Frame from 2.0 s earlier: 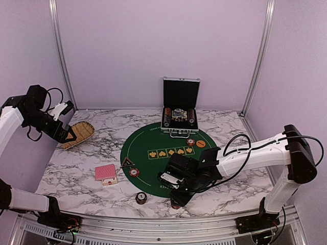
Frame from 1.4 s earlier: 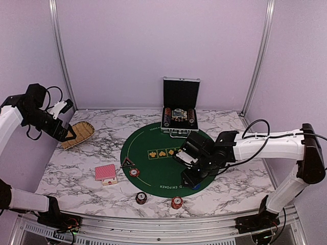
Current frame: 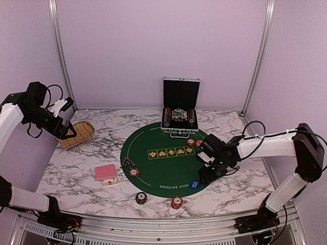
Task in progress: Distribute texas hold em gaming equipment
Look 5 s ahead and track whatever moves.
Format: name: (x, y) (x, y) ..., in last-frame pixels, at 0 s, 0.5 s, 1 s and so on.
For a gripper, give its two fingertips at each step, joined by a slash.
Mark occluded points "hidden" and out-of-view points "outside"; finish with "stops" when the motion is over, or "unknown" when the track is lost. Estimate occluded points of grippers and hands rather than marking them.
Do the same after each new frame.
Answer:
robot's right gripper: (201, 181)/(210, 177) (188, 169)/(199, 163) (144, 190)/(157, 176) (139, 201)/(150, 185) (138, 202)/(146, 190) (138, 203)/(145, 193) (139, 202)/(143, 195) (139, 201)/(144, 194) (139, 188)/(144, 181) (141, 184)/(146, 178) (138, 185)/(146, 176)

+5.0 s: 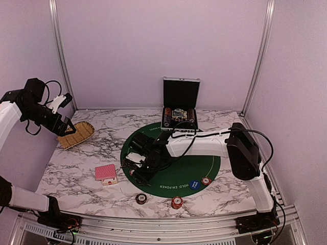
robot's right gripper: (138, 184)/(145, 176) (136, 178)/(145, 168) (138, 202)/(146, 189) (139, 205)/(145, 195) (138, 204)/(143, 195) (138, 204)/(143, 196) (139, 202)/(143, 195) (142, 182)/(147, 176) (183, 149)/(190, 146) (191, 150)/(197, 148) (190, 149)/(198, 146)

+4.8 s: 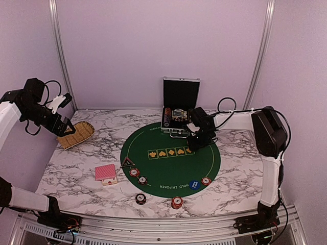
robot's right gripper: (191, 149)/(197, 146) (189, 143)/(198, 140) (145, 176)/(157, 164) (135, 203)/(144, 188) (136, 205)/(143, 192) (137, 205)/(142, 195) (138, 203)/(142, 196) (138, 202)/(142, 195) (151, 187)/(156, 180) (182, 185)/(187, 181) (180, 186)/(185, 181)

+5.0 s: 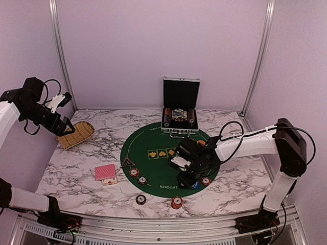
robot's left gripper: (61, 123)/(74, 131) (62, 123)/(74, 131) (62, 123)/(75, 131) (63, 128)/(75, 136) (79, 152)/(85, 165) (90, 161)/(90, 176) (97, 162)/(95, 179) (99, 164)/(98, 181) (100, 164)/(98, 182) stops
robot's right gripper: (180, 186)/(185, 182) (180, 187)/(185, 182) (179, 187)/(186, 182) (173, 180)/(185, 171) (165, 168)/(181, 158) (162, 162)/(180, 155) (161, 160)/(179, 154) (162, 159)/(180, 153) stops

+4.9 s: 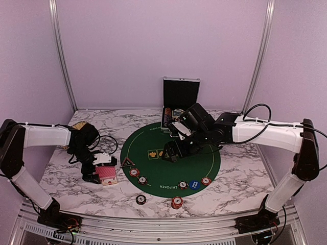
red-backed card deck: (105, 172) (105, 172) (105, 172) (106, 172) (106, 171) (106, 170) (107, 163) (112, 156) (117, 152) (120, 152) (122, 152)
robot's left gripper: (101, 166)/(99, 183) (100, 168)/(99, 185) (100, 168)/(100, 183) (100, 170)/(100, 181) (100, 169)/(100, 181) (99, 168)/(100, 180) (101, 162)/(102, 174) (108, 152)/(109, 164) (112, 150)/(113, 163) (115, 151)/(116, 164) (118, 151)/(118, 164)
robot's right gripper: (162, 158)/(180, 152) (163, 158)/(180, 153) (163, 158)/(180, 153) (163, 158)/(179, 154) (163, 160)/(179, 156) (161, 161)/(176, 158) (158, 160)/(172, 158) (138, 154)/(148, 159) (131, 149)/(138, 157) (128, 147)/(133, 156) (125, 149)/(128, 155)

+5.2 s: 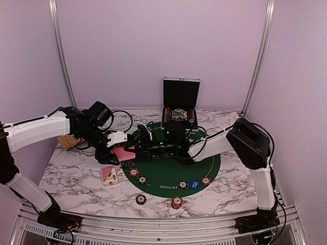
red-backed card deck: (123, 153) (124, 153) (125, 150) (126, 147) (127, 147) (127, 149) (127, 150) stops
robot's left gripper: (118, 151)/(119, 164) (118, 146)/(120, 165) (111, 124)/(114, 148) (116, 128)/(121, 151) (116, 131)/(121, 153) (121, 137)/(123, 161) (124, 139)/(126, 162) (125, 142)/(125, 164) (125, 143)/(125, 164) (126, 145)/(126, 163) (125, 146)/(125, 161)
robot's right gripper: (125, 149)/(126, 153) (128, 151)/(128, 153) (128, 143)/(128, 145) (129, 143)/(129, 145) (130, 145)/(131, 147) (131, 147)/(132, 149) (128, 148)/(129, 150) (128, 149)/(129, 150) stops

